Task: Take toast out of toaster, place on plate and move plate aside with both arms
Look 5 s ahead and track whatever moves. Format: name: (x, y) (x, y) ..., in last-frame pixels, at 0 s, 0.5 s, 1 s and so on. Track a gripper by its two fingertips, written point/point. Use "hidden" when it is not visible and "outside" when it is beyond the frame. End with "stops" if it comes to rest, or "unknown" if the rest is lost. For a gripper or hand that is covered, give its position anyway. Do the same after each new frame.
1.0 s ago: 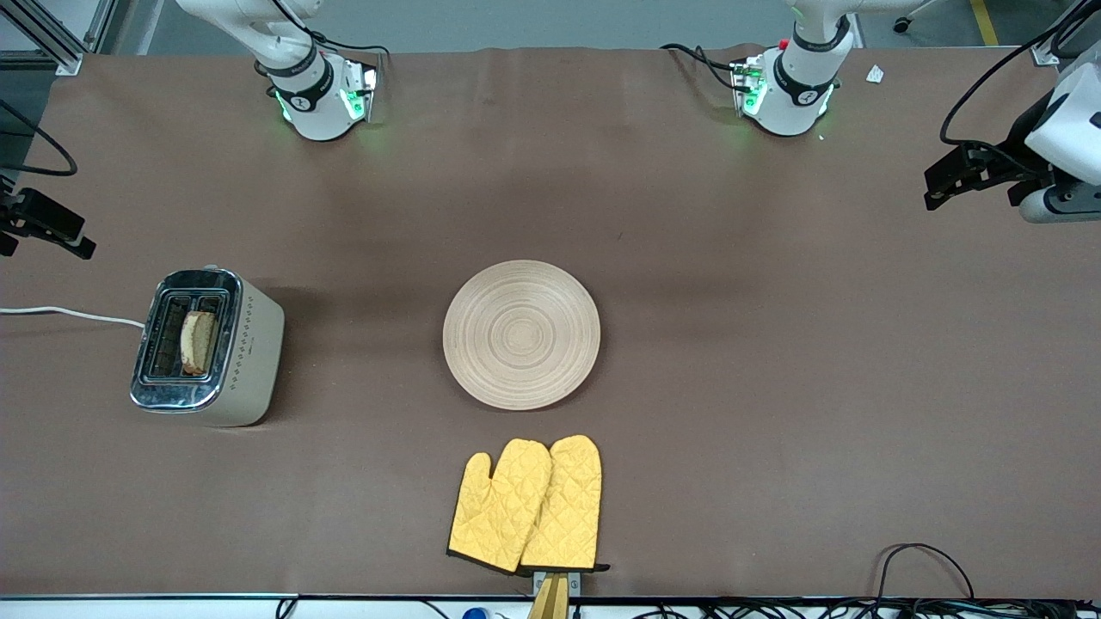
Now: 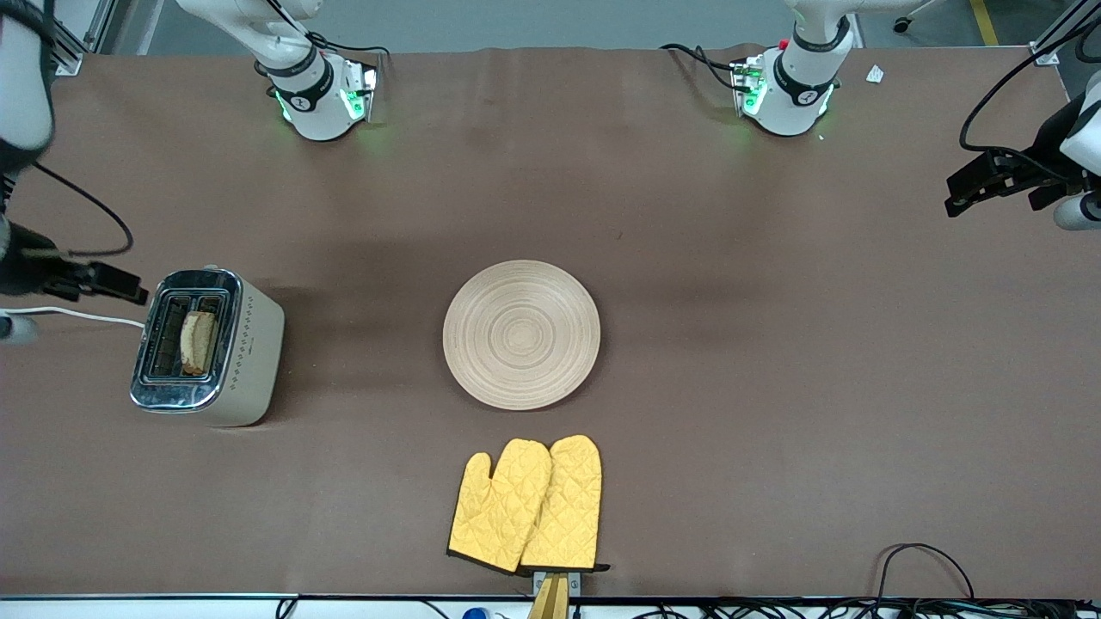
slice of toast: (198, 342) (198, 342) (198, 342) (207, 339) (221, 335) (315, 339) (459, 341) (504, 342) (497, 344) stops
robot's left gripper: (951, 211)/(1027, 205) (949, 211)/(1025, 208) (939, 209)/(1016, 209) (935, 210)/(1012, 211) (934, 210)/(1011, 211) (938, 211)/(1015, 211) (911, 221)/(985, 224) (845, 270)/(901, 276) (769, 328)/(810, 332) (680, 362)/(708, 369) (614, 355)/(631, 362)
robot's right gripper: (79, 294)/(141, 298) (140, 331)/(192, 335) (177, 339)/(206, 342) (189, 341)/(193, 341) (165, 323)/(168, 323) (308, 323)/(311, 323) (450, 336)/(453, 336) (522, 321)/(527, 322) (402, 351)/(440, 354) (233, 346)/(286, 347) (91, 298)/(153, 296)

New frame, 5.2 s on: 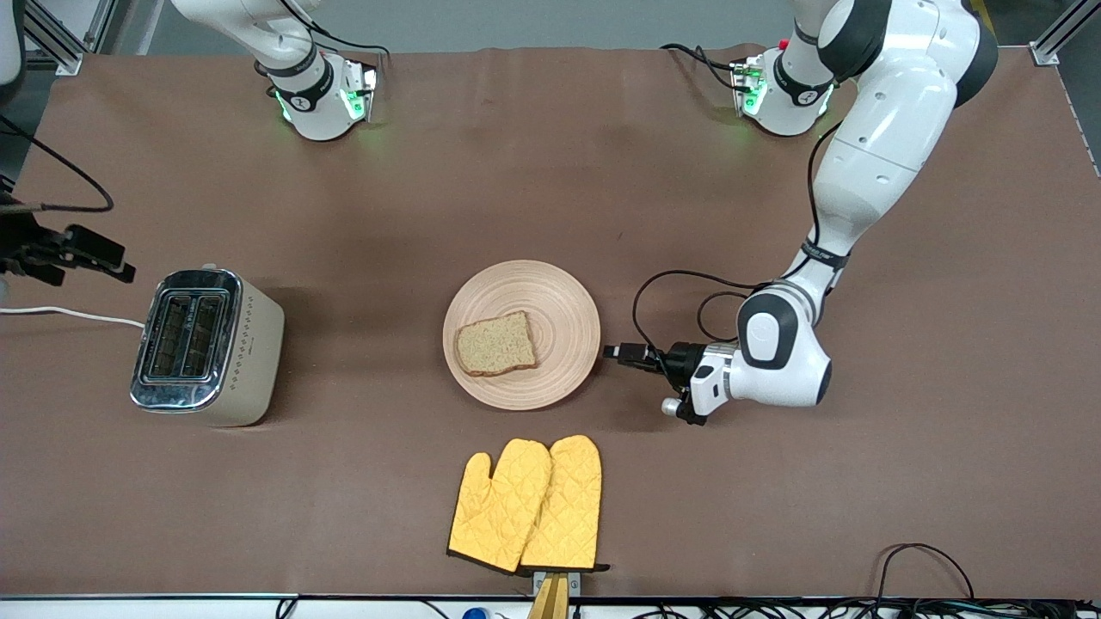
slice of toast: (495, 344) (497, 349) (499, 353) (570, 378) (660, 409) (727, 408) (759, 378) (765, 373) stops
round wooden plate: (521, 334) (522, 338) (523, 343) (594, 367) (684, 396) (753, 396) (785, 368) stops
robot's left gripper: (602, 350)/(616, 357) (586, 339)/(595, 345) (585, 344)/(587, 345) (626, 376)/(629, 377) (764, 393)/(765, 394) (824, 389)/(825, 390) (856, 363)/(857, 364) (867, 363)/(878, 373) (899, 392)/(924, 399) (874, 398)/(919, 396) (904, 343)/(971, 342)
robot's right gripper: (62, 278)/(128, 275) (26, 238)/(98, 236) (16, 221)/(88, 221) (10, 213)/(85, 215) (3, 215)/(80, 218) (6, 222)/(82, 225) (14, 223)/(92, 224) (16, 225)/(91, 227) (14, 228)/(90, 229) stops

